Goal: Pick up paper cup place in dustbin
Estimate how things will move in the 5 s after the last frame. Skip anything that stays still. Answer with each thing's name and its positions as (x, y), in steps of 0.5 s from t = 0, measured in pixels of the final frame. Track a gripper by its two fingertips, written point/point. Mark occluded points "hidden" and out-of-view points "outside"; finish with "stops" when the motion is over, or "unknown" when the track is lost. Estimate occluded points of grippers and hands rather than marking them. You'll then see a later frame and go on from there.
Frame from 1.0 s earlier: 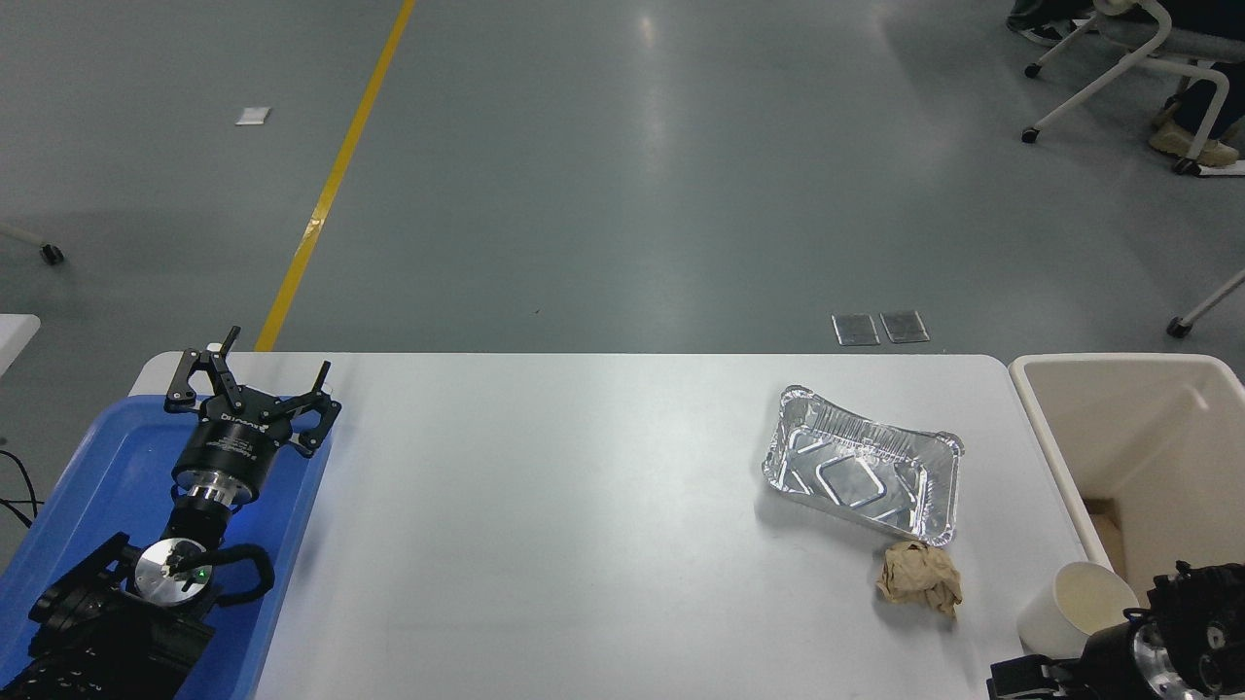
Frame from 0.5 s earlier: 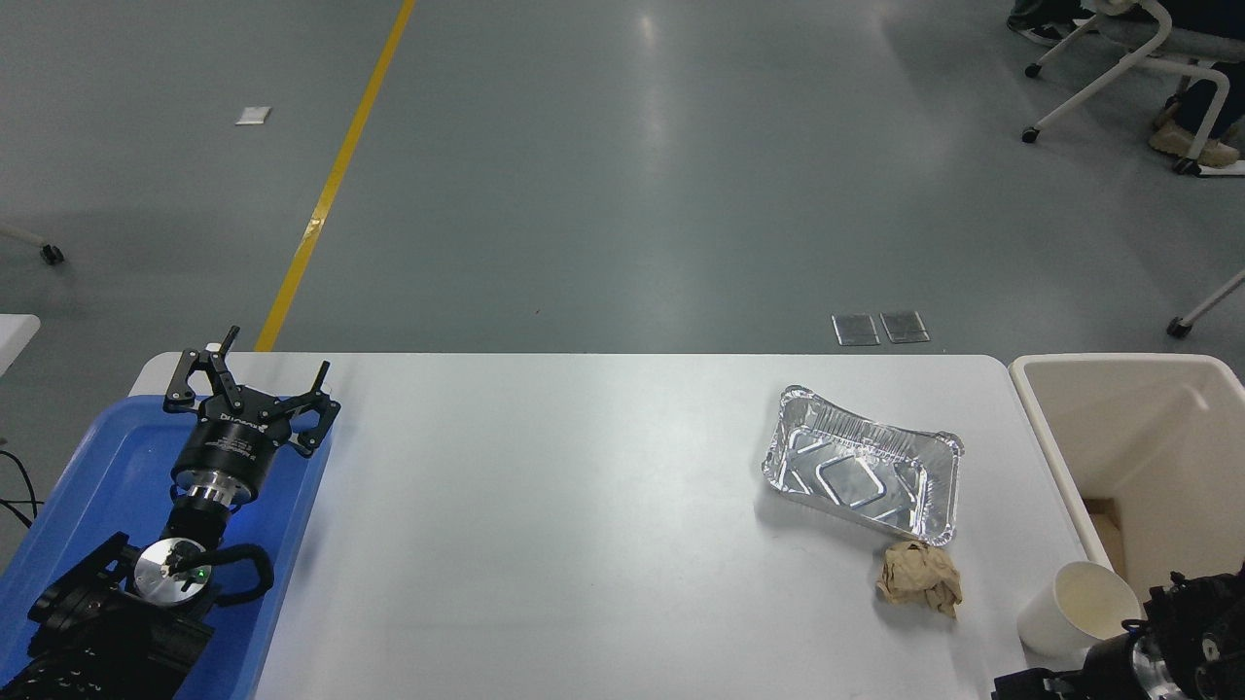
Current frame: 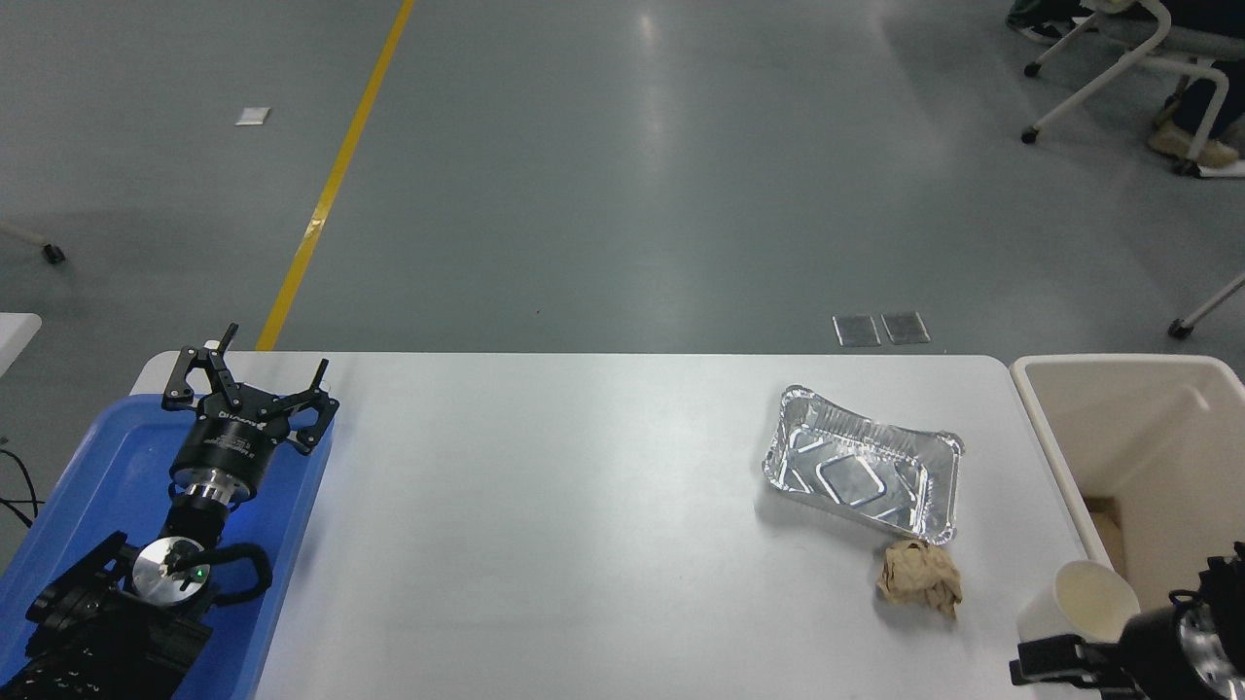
white paper cup: (1078, 611) (1078, 611) (1078, 611) (1078, 611) (1078, 611) (1078, 611) (1078, 611) (1078, 611) (1074, 609) (1067, 590) (1092, 509)
right gripper: (1012, 673)/(1070, 698) (1015, 504)/(1103, 540) (985, 310)/(1081, 349) (1018, 281)/(1129, 301) (1113, 420)/(1216, 443) (1119, 530)/(1185, 543) (1091, 569)/(1138, 579) (1076, 586)/(1110, 593) (1088, 594)/(1097, 599) (1094, 573)/(1100, 579) (1123, 497)/(1133, 500)

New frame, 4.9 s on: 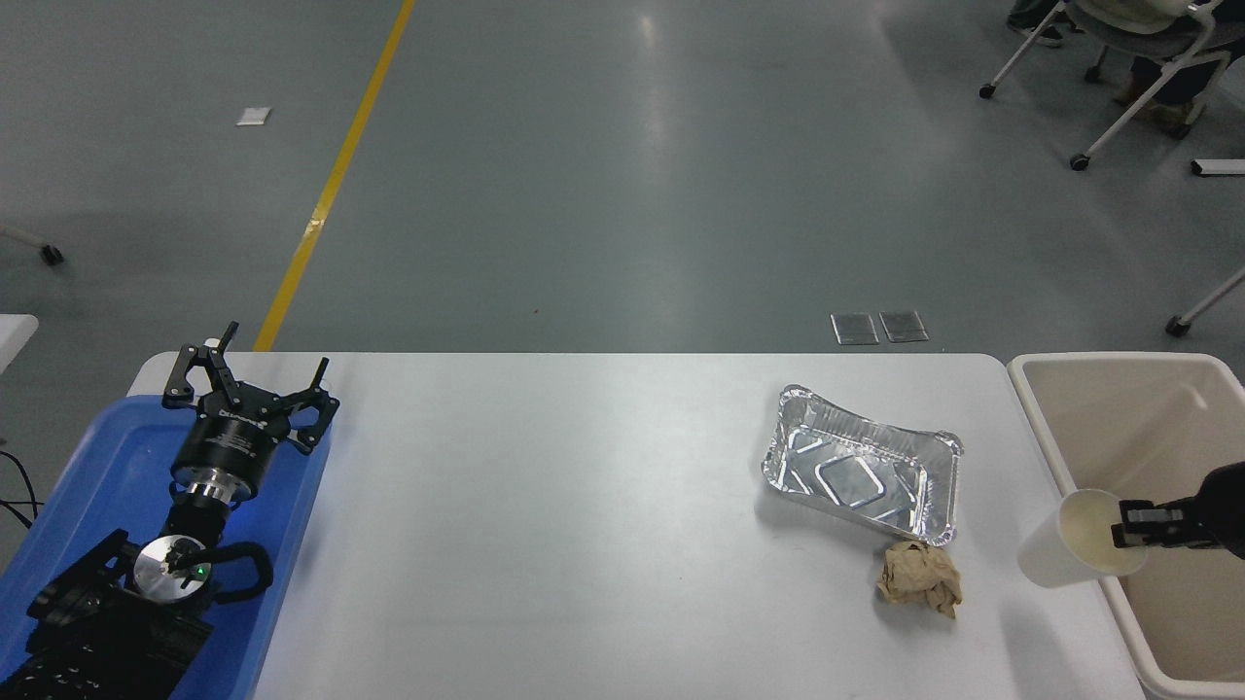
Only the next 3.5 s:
white paper cup: (1084, 539) (1130, 410) (1185, 355) hidden (1229, 451) (1180, 493) hidden hidden
right gripper: (1113, 525)/(1120, 531) (1155, 412)/(1169, 408) outside outside outside (1187, 498)/(1196, 492) (1152, 464)/(1221, 501) (1088, 376)/(1176, 402)

